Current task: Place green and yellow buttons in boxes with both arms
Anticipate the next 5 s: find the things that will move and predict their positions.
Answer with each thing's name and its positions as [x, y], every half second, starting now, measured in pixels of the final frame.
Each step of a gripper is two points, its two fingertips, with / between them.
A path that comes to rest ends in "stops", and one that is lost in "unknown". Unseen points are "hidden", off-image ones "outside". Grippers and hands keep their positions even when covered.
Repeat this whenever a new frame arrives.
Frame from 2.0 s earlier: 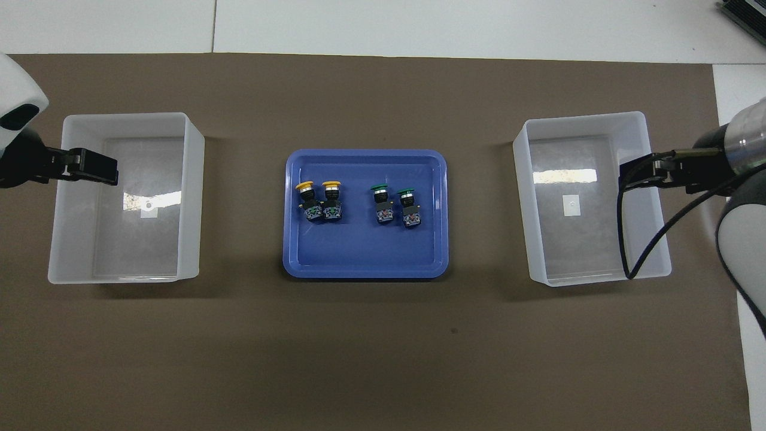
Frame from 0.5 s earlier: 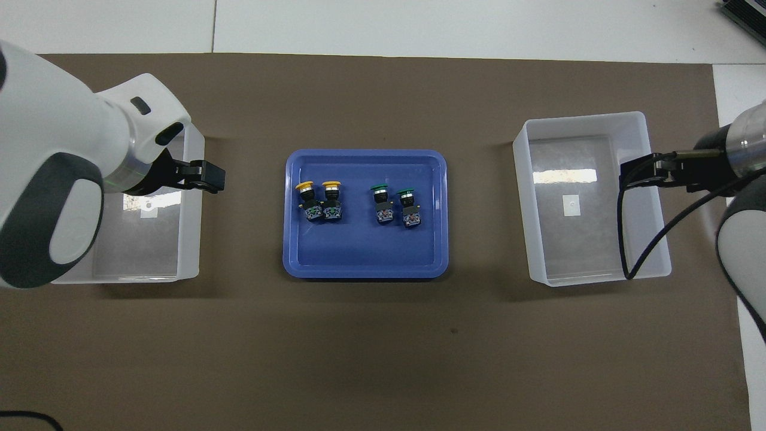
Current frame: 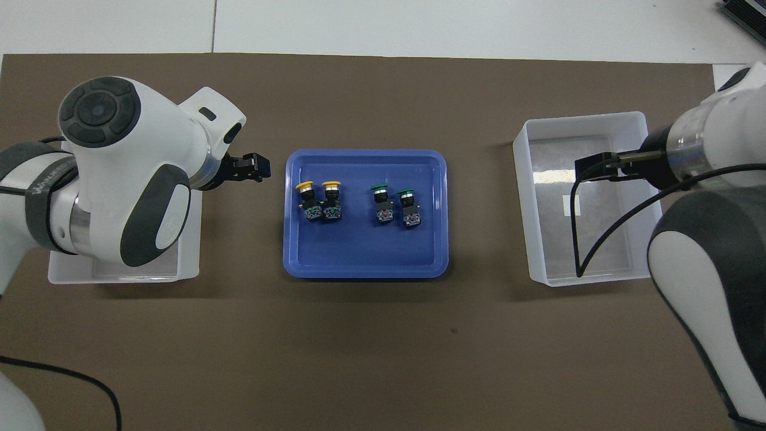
yellow push button: [309, 200] [309, 200] [309, 200] hidden hidden hidden hidden [324, 175] [255, 150] [182, 136] [146, 145]
green push button: [409, 208] [409, 208] [409, 208] [409, 208] [409, 208] [409, 208] [409, 208] [410, 207] [423, 196] [496, 177] [573, 168]
robot's left gripper: [256, 174]/[206, 180] [306, 176]/[262, 190] [318, 187]/[279, 204] [323, 194]/[291, 210] [327, 197]/[301, 211] [323, 201]/[307, 210] [324, 200]/[307, 209] [326, 180]/[308, 190] [279, 155]/[258, 162] [186, 140]/[164, 143] [158, 150]/[136, 152]
robot's right gripper: [642, 171]/[581, 174] [547, 174]/[494, 178] [490, 171]/[442, 175] [460, 185]/[417, 189] [447, 200]/[409, 204] [424, 210]/[393, 215] [428, 204]/[398, 208] [429, 209]/[402, 213] [424, 209]/[407, 209] [509, 180]/[490, 177] [590, 176]/[569, 174]

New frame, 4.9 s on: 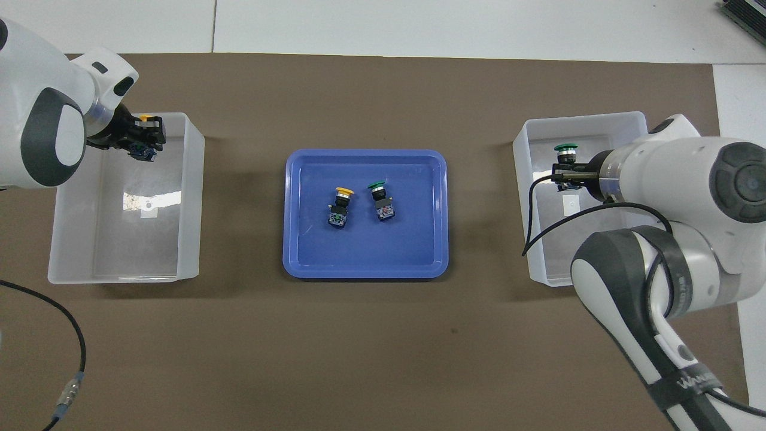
yellow push button: [144, 138] [156, 168] [166, 190] [168, 193] [168, 193] hidden hidden [168, 193] stops
green push button: [566, 166] [587, 169] [589, 161] [580, 157] [576, 160] [576, 160] hidden [576, 160] stops
robot's left gripper: [156, 145]/[134, 147] [168, 179]/[147, 181] [174, 194]/[154, 196] [170, 174]/[128, 178] [180, 137]/[134, 138] [269, 151]/[227, 155] [315, 170]/[277, 171] [345, 194]/[310, 192] [353, 208]/[322, 205] [346, 210]/[328, 208] [336, 194]/[317, 193]
robot's right gripper: [583, 174]/[562, 173] [607, 176]/[588, 175] [601, 167]/[583, 166] [590, 163]/[573, 162] [605, 152]/[572, 150] [624, 143]/[575, 143] [558, 156]/[508, 160] [481, 167]/[435, 176] [449, 174]/[406, 183] [445, 175]/[402, 184] [418, 190]/[377, 200]

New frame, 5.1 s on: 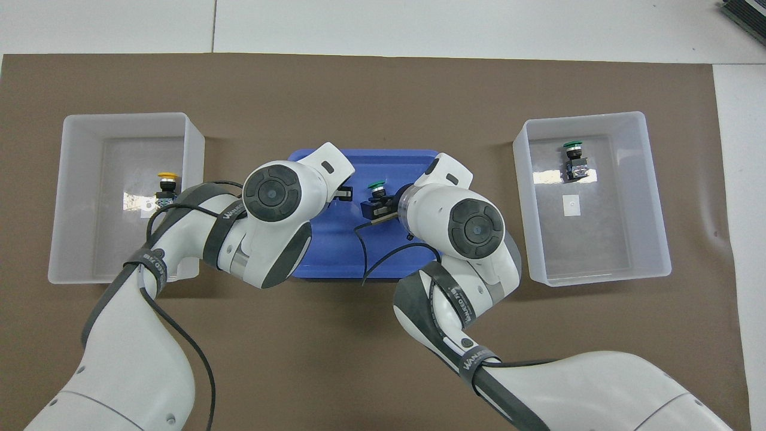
yellow push button: hidden [278, 145] [183, 130] [136, 144] [119, 169] [118, 186] [129, 195] stops
green push button: [382, 201] [382, 201] [391, 194] [467, 161] [535, 158] [568, 165] [555, 163] [546, 152] stops
robot's left gripper: [332, 190]/[314, 189] [287, 149]/[267, 151] [194, 134]/[172, 136] [142, 146]/[120, 147] [118, 174]/[97, 174] [125, 189]/[102, 189] [130, 179]/[87, 178] [126, 149]/[76, 143] [132, 156]/[76, 149] [129, 173]/[68, 164] [134, 194]/[71, 185]
robot's right gripper: [414, 192]/[374, 202] [411, 197]/[372, 209] [403, 195]/[386, 201] [479, 159]/[459, 162] [547, 164]/[525, 164] [586, 175]/[565, 174] [560, 168]/[541, 167] [558, 159]/[540, 157] [560, 157]/[542, 156] [561, 154]/[539, 154] [596, 146]/[551, 146]

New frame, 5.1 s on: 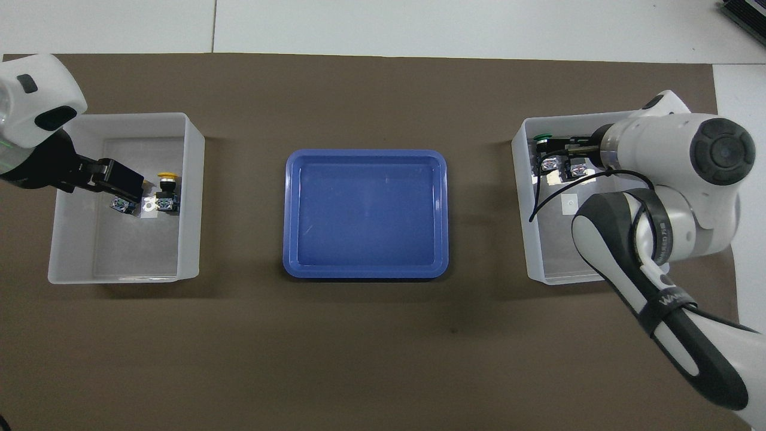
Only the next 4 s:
robot's left gripper: [134, 194]/[71, 185] [129, 197]/[66, 189] [112, 188]/[48, 182] [111, 184]/[46, 178] [103, 183]/[37, 178] stops
robot's right gripper: [602, 145]/[555, 145] [645, 157]/[590, 154] [666, 155]/[606, 151] [676, 161]/[614, 157] [676, 168]/[614, 164] [683, 174]/[619, 170] [670, 179]/[606, 177] [674, 184]/[612, 179] [678, 190]/[615, 184]

